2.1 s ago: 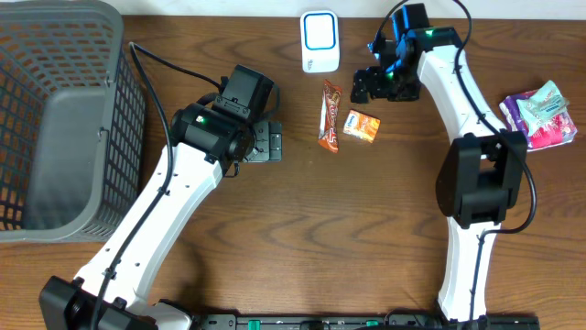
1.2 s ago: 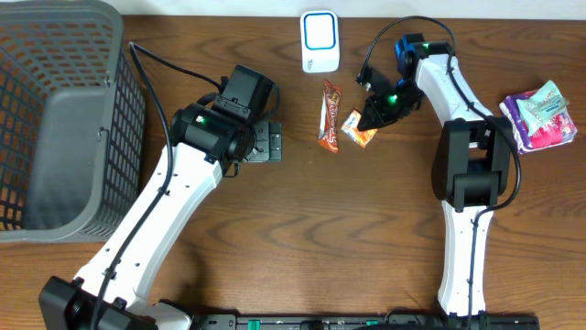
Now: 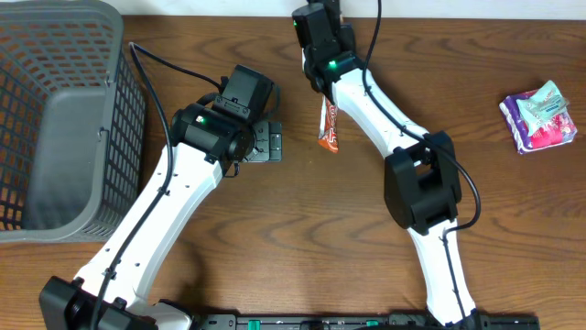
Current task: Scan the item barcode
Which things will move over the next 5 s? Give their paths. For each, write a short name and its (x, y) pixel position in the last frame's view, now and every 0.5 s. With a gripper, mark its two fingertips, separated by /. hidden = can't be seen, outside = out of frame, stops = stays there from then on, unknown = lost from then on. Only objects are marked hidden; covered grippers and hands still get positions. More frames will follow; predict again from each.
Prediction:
red-brown candy bar: (330, 115) (330, 115) (330, 115) (330, 115) (330, 115) (328, 115) (327, 109) (322, 59) (328, 28) (343, 25) (342, 31)
right gripper: (313, 33)/(330, 31) (434, 39)/(451, 39) (394, 63)/(417, 64) (354, 87)/(384, 90) (322, 109)/(353, 113) (322, 114)/(338, 117) (322, 108)/(333, 110) (318, 62)/(329, 62) (323, 32)/(335, 32) (338, 30)/(349, 31) (337, 37)/(348, 38)

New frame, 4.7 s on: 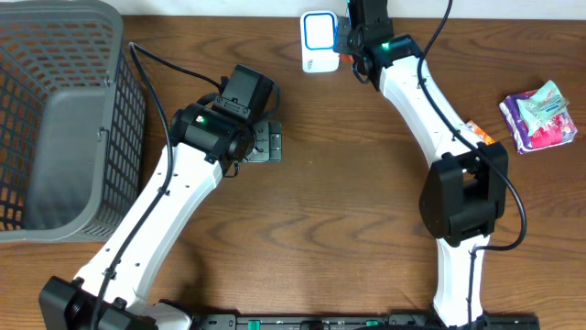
red-brown candy bar: (349, 24) (338, 36) (331, 39) hidden hidden hidden hidden (364, 53) (362, 57) (364, 61) (379, 65)
right gripper: (343, 29)/(354, 30) (333, 42)/(344, 42) (325, 44)/(336, 45) (357, 25)/(368, 25) (371, 23)/(382, 23) (374, 30)/(385, 30) (361, 49)/(372, 49) (359, 53)/(370, 54) (357, 57)/(368, 58) (359, 60)/(370, 61) (373, 64)/(384, 66)

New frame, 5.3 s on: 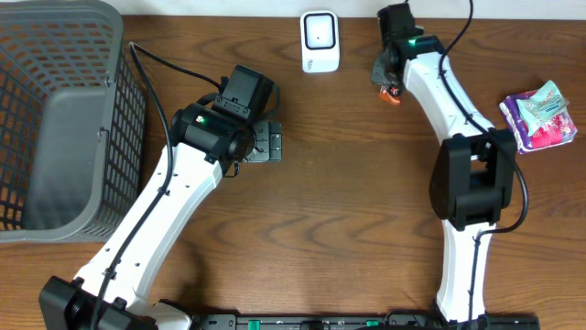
red-brown candy bar: (395, 69) (330, 39) (323, 40) (422, 69) (485, 91) (491, 98) stops
right gripper: (389, 68)/(400, 70) (325, 44)/(336, 45) (318, 46)/(329, 46) (414, 70)/(428, 74) (454, 99)/(479, 103) (440, 125)/(474, 130) (461, 122)/(493, 131) (465, 92)/(511, 101) (393, 191)/(429, 162) (371, 217)/(404, 181) (368, 213)/(401, 176)

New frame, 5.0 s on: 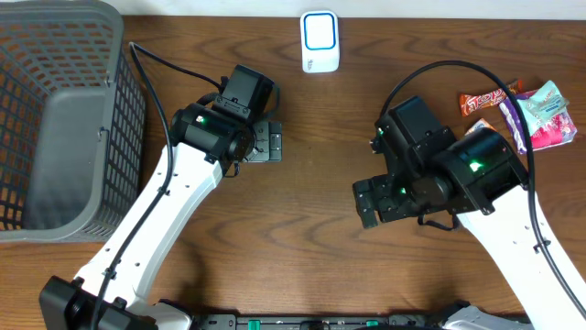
right gripper: (368, 213)/(401, 176) (380, 213)/(424, 185) (392, 213)/(446, 194) (405, 208)/(462, 200) (413, 193)/(466, 188) (413, 188)/(466, 182) stops

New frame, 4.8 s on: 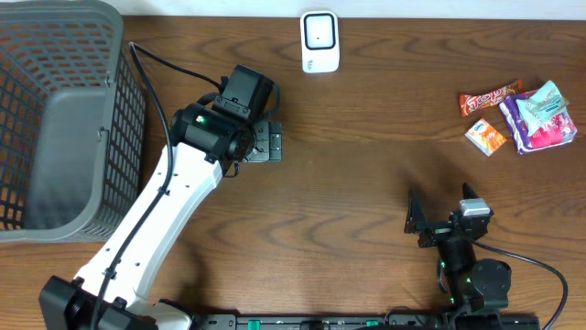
left gripper: (272, 137)/(272, 148) (270, 139)/(270, 151) (245, 166)/(256, 177) (189, 197)/(225, 200) (171, 201)/(223, 198) (164, 198)/(223, 193) (159, 190)/(214, 190) (156, 185)/(209, 188) (155, 185)/(208, 188) (152, 185)/(204, 188) (151, 186)/(203, 188)

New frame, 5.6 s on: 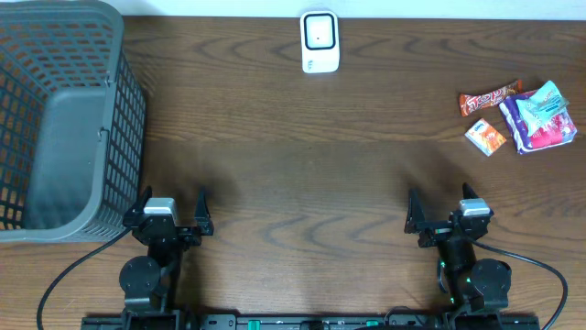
right gripper: (412, 191)/(465, 183) (412, 191)/(465, 183) (419, 189)/(472, 184) (423, 189)/(476, 185) stops

